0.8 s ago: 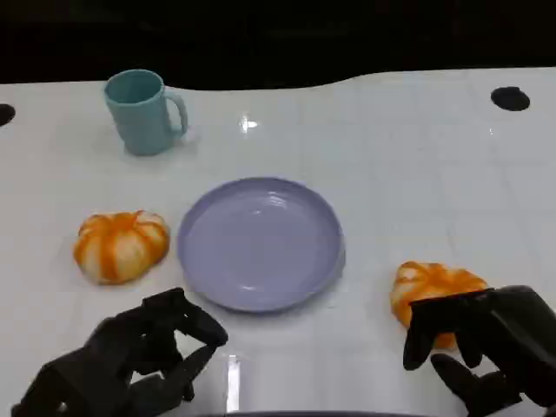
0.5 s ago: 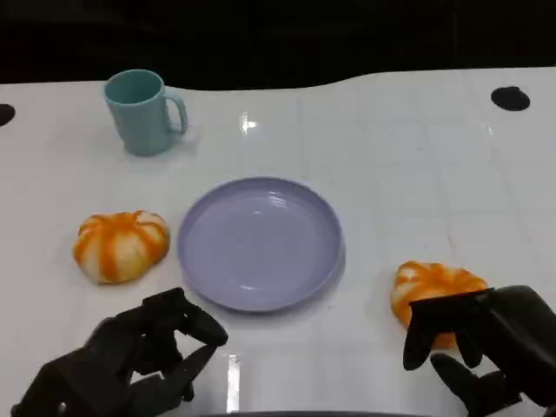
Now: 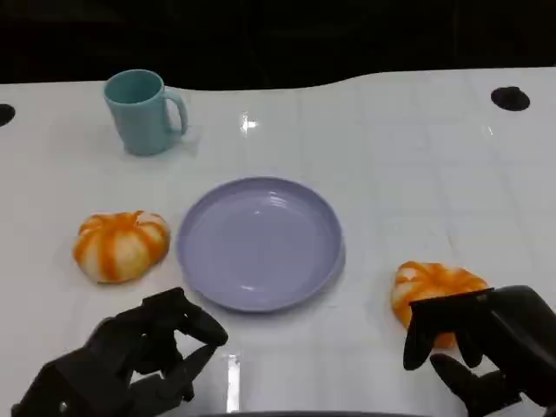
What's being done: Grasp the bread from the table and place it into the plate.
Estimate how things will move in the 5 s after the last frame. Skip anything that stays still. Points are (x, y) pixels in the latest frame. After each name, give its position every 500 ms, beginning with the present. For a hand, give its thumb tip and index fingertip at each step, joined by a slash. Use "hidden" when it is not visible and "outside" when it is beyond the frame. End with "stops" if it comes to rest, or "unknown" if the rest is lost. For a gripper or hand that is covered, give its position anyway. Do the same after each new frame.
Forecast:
orange-striped bread: (440, 304) (440, 304) (440, 304) (440, 304) (440, 304) (434, 294) (437, 274) (443, 253) (357, 231) (292, 220) (249, 222)
hand on the right: (433, 357)/(409, 367) (430, 355)/(401, 360) (434, 347)/(393, 281) (441, 362)/(395, 260) (434, 356)/(397, 269) (421, 330)/(396, 266) (416, 300)/(400, 265) (414, 271)/(407, 264) (338, 244)/(331, 236) (270, 230)/(263, 224) (245, 245)/(225, 207)

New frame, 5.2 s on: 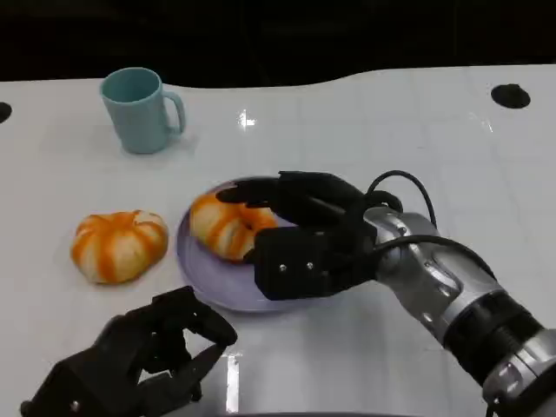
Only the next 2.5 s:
hand on the right: (245, 257)/(216, 195) (292, 273)/(264, 229) (340, 289)/(311, 262) (382, 307)/(354, 297) (404, 335)/(380, 336) (426, 363)/(407, 375)

